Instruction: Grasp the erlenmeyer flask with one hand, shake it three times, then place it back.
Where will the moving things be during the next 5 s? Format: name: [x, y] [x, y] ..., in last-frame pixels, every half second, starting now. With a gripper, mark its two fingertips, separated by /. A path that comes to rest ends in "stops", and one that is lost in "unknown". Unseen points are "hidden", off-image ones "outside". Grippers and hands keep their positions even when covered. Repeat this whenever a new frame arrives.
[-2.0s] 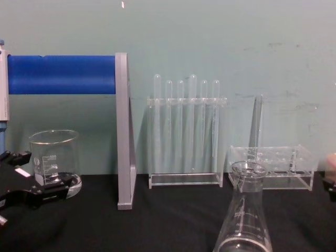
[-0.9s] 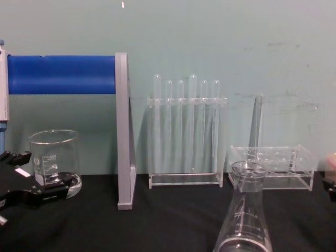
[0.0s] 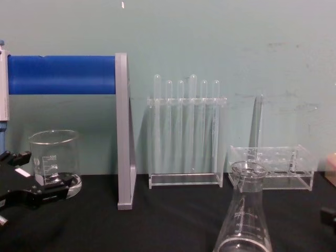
glass erlenmeyer flask: [244, 220] [244, 220] [244, 220] [244, 220] [244, 220] [244, 220] [244, 220] [248, 218] [254, 207] [262, 183] [250, 184]
robot's right gripper: [326, 210]/outside [293, 221]/[326, 198] [256, 209]/[291, 189] [230, 200]/[267, 182] [219, 190]/[257, 173] [218, 189]/[256, 172] [221, 187]/[252, 173] [228, 183]/[245, 176] [234, 173]/[251, 166] [244, 134]/[261, 129] [247, 129]/[265, 123]

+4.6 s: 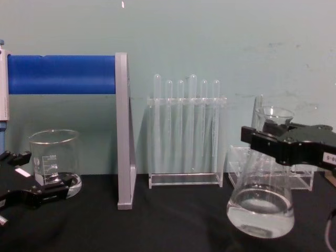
glass erlenmeyer flask: [264, 177] [247, 185] [230, 194] [215, 202] [209, 207] [240, 184] [272, 163] [293, 157] [283, 162] [251, 177] [230, 189]
robot's right gripper: [246, 131]/[263, 125] [247, 129]/[265, 123] [225, 137]/[243, 131] [188, 154]/[207, 145] [176, 161]/[196, 150] [215, 137]/[233, 130] [263, 117]/[280, 112] [289, 112]/[307, 108] [274, 118]/[291, 114] [232, 129]/[250, 123] [201, 143]/[219, 134]

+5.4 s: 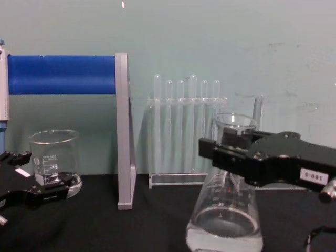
glass erlenmeyer flask: [227, 192] [256, 167] [287, 154] [308, 151] [296, 156] [263, 167] [230, 186] [221, 195] [234, 187] [265, 166] [292, 155]
robot's right gripper: [203, 143]/[221, 134] [236, 122]/[253, 116] [271, 112]/[289, 107] [294, 109]/[313, 106] [284, 113]/[302, 109] [247, 120]/[265, 114] [210, 136]/[228, 128] [195, 147]/[213, 138] [213, 137]/[231, 130] [252, 119]/[270, 114] [280, 113]/[298, 109]

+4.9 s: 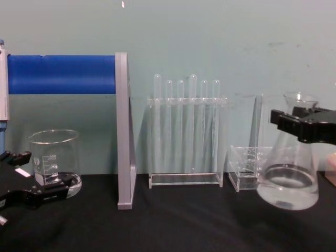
glass erlenmeyer flask: [290, 155] [299, 154] [276, 163] [262, 169] [255, 178] [248, 192] [245, 206] [243, 214] [242, 219] stops
robot's right gripper: [276, 113]/[294, 109] [285, 113]/[303, 109] [262, 118]/[280, 114] [245, 123]/[263, 118] [239, 132]/[257, 126] [230, 148]/[247, 141] [226, 168]/[243, 160] [223, 177]/[241, 169] [222, 184]/[239, 175] [222, 185]/[239, 176] [217, 188]/[244, 174]

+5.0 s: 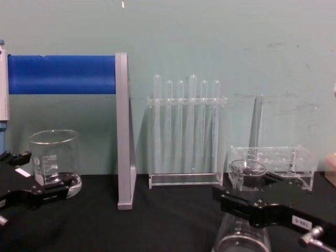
robot's right gripper: [217, 188]/[244, 174] [212, 191]/[250, 172] [227, 196]/[264, 176] [275, 219]/[310, 196] [313, 186]/outside [304, 164]/outside [300, 174]/outside stops

